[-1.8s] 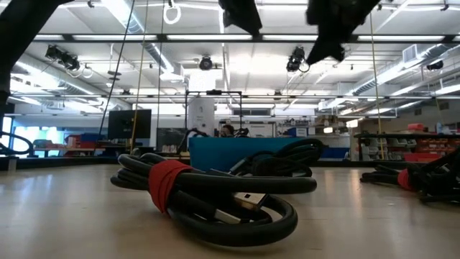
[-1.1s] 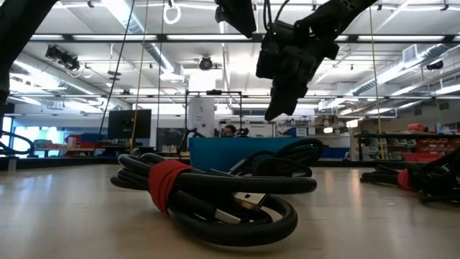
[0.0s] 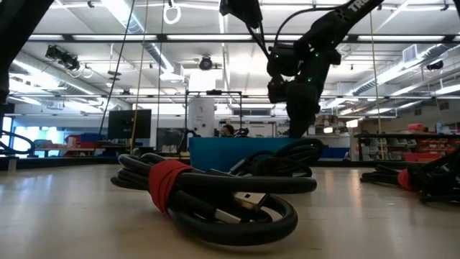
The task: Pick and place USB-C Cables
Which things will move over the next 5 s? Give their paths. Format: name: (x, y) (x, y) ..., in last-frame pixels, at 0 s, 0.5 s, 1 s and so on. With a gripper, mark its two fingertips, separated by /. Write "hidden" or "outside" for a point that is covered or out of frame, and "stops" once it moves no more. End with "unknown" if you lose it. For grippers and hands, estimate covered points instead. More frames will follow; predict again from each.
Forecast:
blue plastic bin: (249, 155) (248, 155) (248, 155) (248, 155) (248, 155) (248, 155) (248, 155) (253, 155) (259, 155) stops
robot's left gripper: (257, 26)/(260, 20) (258, 24)/(261, 17) (262, 17)/(264, 10) (256, 3)/outside outside outside outside stops
robot's right gripper: (291, 144)/(291, 144) (290, 141)/(290, 141) (288, 133)/(288, 133) (287, 93)/(287, 93) (289, 99)/(289, 99) (290, 101)/(290, 101) (282, 121)/(282, 121) (278, 143)/(278, 143) (296, 143)/(296, 143) (285, 123)/(285, 123) (285, 129)/(285, 129)

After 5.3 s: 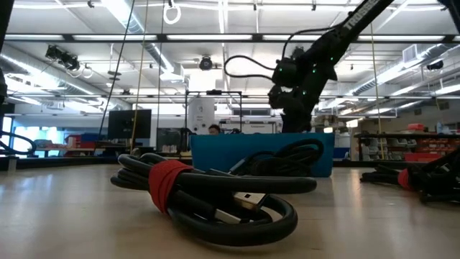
robot's right gripper: (280, 146)/(280, 146) (262, 145)/(262, 145) (242, 118)/(242, 118) (254, 100)/(254, 100) (331, 44)/(331, 44) (399, 34)/(400, 38) outside outside outside outside outside

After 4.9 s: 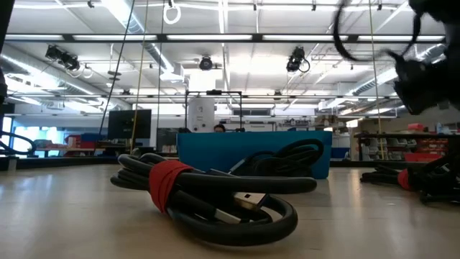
coiled black cable: hidden (364, 45) (309, 91) (284, 128) (281, 142) stops
long black cable bundle with red strap: (418, 178) (418, 178) (418, 178) (418, 178) (418, 178) (418, 178) (418, 178) (418, 178) (418, 178) (415, 178) (404, 178)
robot's right gripper: outside (356, 61)/(356, 62) (290, 93)/(290, 93) (287, 142)/(287, 142) (282, 127)/(282, 127) (278, 101)/(280, 105) (326, 37)/(328, 50) (364, 54)/(373, 67) (431, 94)/(459, 107) (430, 165)/outside (435, 181)/outside

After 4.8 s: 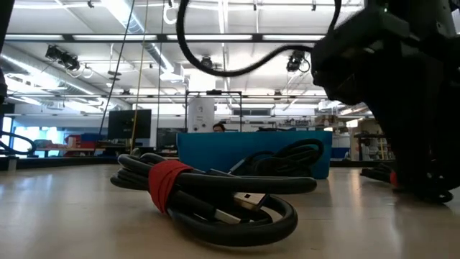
long black cable bundle with red strap: (413, 178) (392, 178) (370, 111) (308, 40) (286, 68) (276, 98) (265, 129) (262, 139) (260, 144) stops
robot's left gripper: outside outside outside outside outside outside outside outside outside (195, 15)/(201, 8) (177, 42)/(190, 31)
robot's right gripper: (417, 171)/(459, 176) (455, 181)/(459, 182) (413, 103)/(414, 104) (338, 30)/(339, 31) (312, 74)/(312, 75) (290, 107)/(289, 108) (301, 148)/(300, 148) (291, 123)/(288, 126) (281, 63)/(281, 68) (296, 12)/(296, 18) (302, 3)/(301, 9)

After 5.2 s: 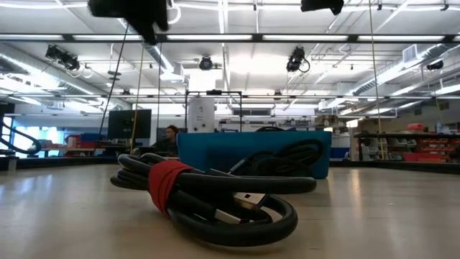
coiled black USB cable with red strap: (213, 198) (213, 198) (213, 198) (213, 198) (208, 198) (182, 200) (166, 198) (180, 188) (157, 192) (144, 195) (144, 195)
robot's left gripper: (156, 45)/(167, 32) (162, 89)/(172, 76) (155, 98)/(157, 81) (153, 122)/(146, 94) (146, 149)/(133, 115) (144, 195)/(131, 183) (170, 188)/(178, 178) (165, 186)/(193, 145) (148, 184)/(161, 133) (172, 175)/(203, 114) (154, 200)/(190, 147)
robot's right gripper: (301, 4)/(301, 10) (301, 4)/(301, 10) (301, 4)/(301, 10) (302, 6)/(301, 11) (302, 11)/(302, 15) (302, 11)/(303, 16) (303, 12)/(303, 17) (305, 15)/(305, 19) stops

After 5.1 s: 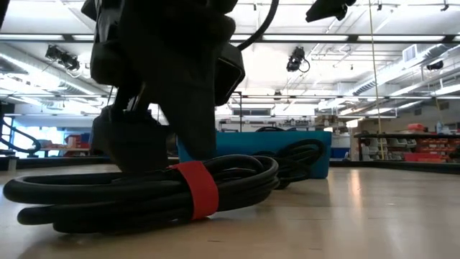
coiled black USB cable with red strap: (144, 195) (139, 194) (126, 193) (186, 117) (210, 63) (231, 73) (217, 114) (224, 119) (225, 119) hidden hidden
robot's left gripper: (153, 210)/(189, 160) (140, 222)/(172, 195) (150, 214)/(158, 208) (186, 102)/(190, 98) (219, 49)/(221, 47) (232, 77)/(232, 75) (217, 123)/(217, 121) (229, 123)/(228, 122) (232, 122)/(230, 120) (255, 73)/(261, 63) (221, 37)/(226, 31)
robot's right gripper: (307, 16)/(306, 20) (307, 16)/(306, 20) (307, 16)/(306, 20) (307, 16)/(306, 20) (306, 15)/(306, 20) (301, 9)/(302, 14) (298, 4)/(299, 9) (298, 4)/(299, 10) (298, 4)/(299, 10) (300, 5)/(301, 12) outside

